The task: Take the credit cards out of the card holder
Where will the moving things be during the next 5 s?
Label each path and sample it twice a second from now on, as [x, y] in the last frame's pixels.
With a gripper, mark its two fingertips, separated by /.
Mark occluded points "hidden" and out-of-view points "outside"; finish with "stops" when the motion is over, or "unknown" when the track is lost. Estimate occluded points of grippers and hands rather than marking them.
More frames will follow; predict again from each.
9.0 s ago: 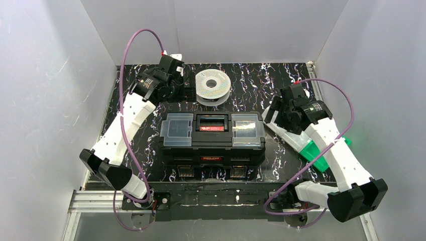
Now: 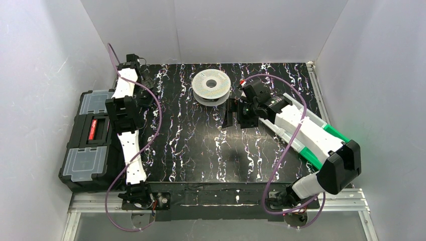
black card holder: hidden hidden hidden hidden [197, 146] [199, 147] [203, 146] [207, 143] stops
robot's left gripper: [131, 99]/[147, 92] [146, 100]/[158, 93] [170, 126]/[182, 120] [177, 136]/[192, 131] [189, 137]/[196, 138] [191, 142]/[196, 143] [195, 144]/[195, 144] [203, 139]/[203, 139] [205, 136]/[205, 136] stops
robot's right gripper: [223, 125]/[240, 127] [221, 127]/[238, 128] [222, 133]/[239, 134] [218, 135]/[234, 138] [215, 135]/[231, 140] [215, 137]/[230, 143] [212, 139]/[227, 145] [210, 139]/[225, 144] [216, 132]/[232, 137] [216, 135]/[232, 140] [215, 136]/[231, 141]

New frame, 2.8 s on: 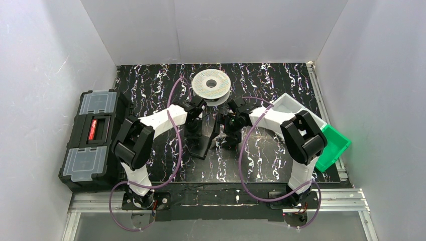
black card holder: [200, 147] [206, 144] [208, 144] [211, 145] [211, 146] [204, 146] stops
robot's left gripper: [198, 144]/[198, 144] [203, 136]/[203, 136] [204, 136]/[204, 136] [204, 135]/[204, 135] [200, 135]/[200, 135] [182, 149]/[182, 149] stops
robot's right gripper: [210, 139]/[225, 145] [211, 138]/[226, 143] [217, 132]/[233, 138] [216, 135]/[231, 140] [215, 136]/[231, 141] [215, 137]/[230, 141] [212, 136]/[224, 139] [206, 138]/[218, 140] [203, 138]/[215, 141] [205, 139]/[219, 142] [202, 138]/[215, 141]

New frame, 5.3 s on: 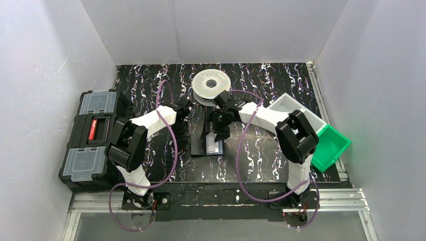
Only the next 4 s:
robot's left gripper: [184, 147]/[184, 147] [182, 138]/[188, 138] [183, 136]/[189, 135] [194, 135]/[199, 134] [212, 134]/[217, 134] [208, 130]/[216, 133] [208, 132]/[217, 135] [206, 132]/[215, 135] [203, 132]/[213, 136]
robot's right gripper: [201, 137]/[214, 141] [192, 132]/[205, 136] [186, 139]/[200, 144] [195, 116]/[209, 123] [217, 128]/[231, 135] [226, 130]/[238, 138] [228, 131]/[240, 139] [227, 132]/[240, 140] [223, 132]/[236, 140]

